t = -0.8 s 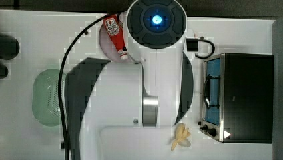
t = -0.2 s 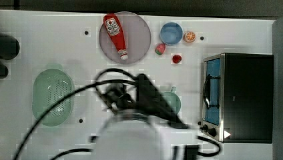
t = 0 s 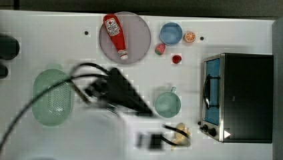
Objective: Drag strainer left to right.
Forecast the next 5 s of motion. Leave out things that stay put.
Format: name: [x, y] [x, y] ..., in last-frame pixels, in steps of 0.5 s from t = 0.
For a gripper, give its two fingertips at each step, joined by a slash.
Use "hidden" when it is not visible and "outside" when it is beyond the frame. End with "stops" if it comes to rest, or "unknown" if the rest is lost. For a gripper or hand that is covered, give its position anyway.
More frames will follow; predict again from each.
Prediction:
green oval strainer: [53, 97] [53, 97] [53, 97] [53, 97] [54, 97] [58, 98] [70, 97] [81, 96] [96, 95] [115, 94] [131, 92]
gripper: [131, 116]/[108, 88] [69, 109]/[53, 87] [46, 114]/[38, 93] [55, 107]/[52, 86] [69, 104]/[69, 86] [74, 107]/[73, 89] [77, 106]/[77, 88] [90, 103]/[92, 85] [110, 103]/[112, 85] [127, 103]/[127, 85] [142, 100]/[144, 82]

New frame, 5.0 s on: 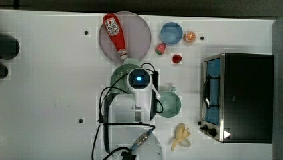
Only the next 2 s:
gripper: [141, 100]/[142, 82] [150, 100]/[149, 82] [136, 95]/[128, 77] [147, 64]/[128, 44] [180, 70]/[155, 48]

